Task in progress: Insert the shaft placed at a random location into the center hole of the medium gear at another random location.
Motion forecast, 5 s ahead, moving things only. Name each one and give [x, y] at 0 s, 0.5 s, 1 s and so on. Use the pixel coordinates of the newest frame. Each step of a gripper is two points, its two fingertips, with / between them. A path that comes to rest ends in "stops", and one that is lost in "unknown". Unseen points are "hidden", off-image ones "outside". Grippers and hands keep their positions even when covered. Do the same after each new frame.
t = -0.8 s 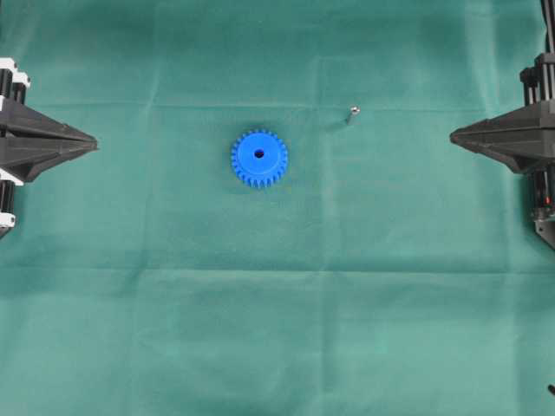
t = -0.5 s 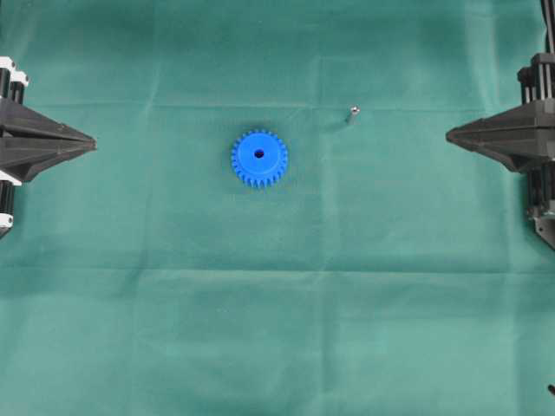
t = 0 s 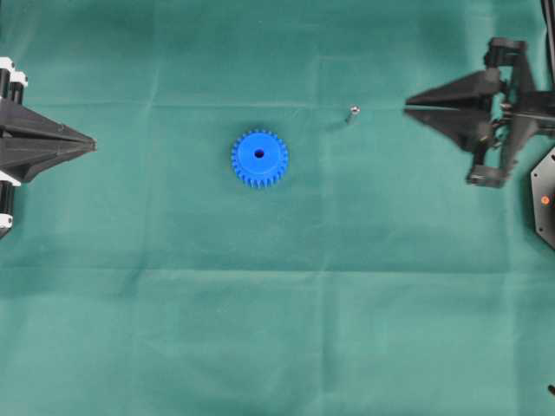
small metal shaft: [353, 115] [353, 115] [353, 115] [353, 115] [353, 115] [354, 103] [355, 99] [343, 110] [298, 128] [262, 140] [258, 143]
robot's right gripper: [395, 116]/[399, 91] [354, 126]/[365, 84] [344, 128]/[356, 90] [342, 122]/[351, 97] [345, 114]/[348, 107] [345, 99]/[347, 92] [347, 97]/[350, 90] [340, 107]/[341, 100] [287, 128]/[288, 120] [247, 138]/[248, 130] [247, 140]/[248, 133]

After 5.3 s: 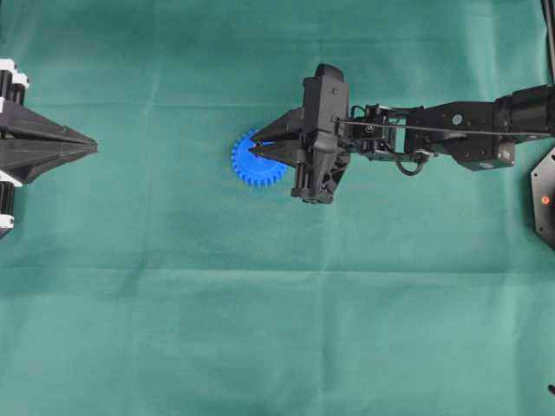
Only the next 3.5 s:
robot's right gripper: [248, 148]/[249, 140] [248, 151]/[249, 144] [250, 155]/[251, 148] [250, 155]/[251, 148] [249, 171]/[253, 135] [246, 176]/[251, 132] [247, 158]/[253, 108] [262, 159]/[268, 108]

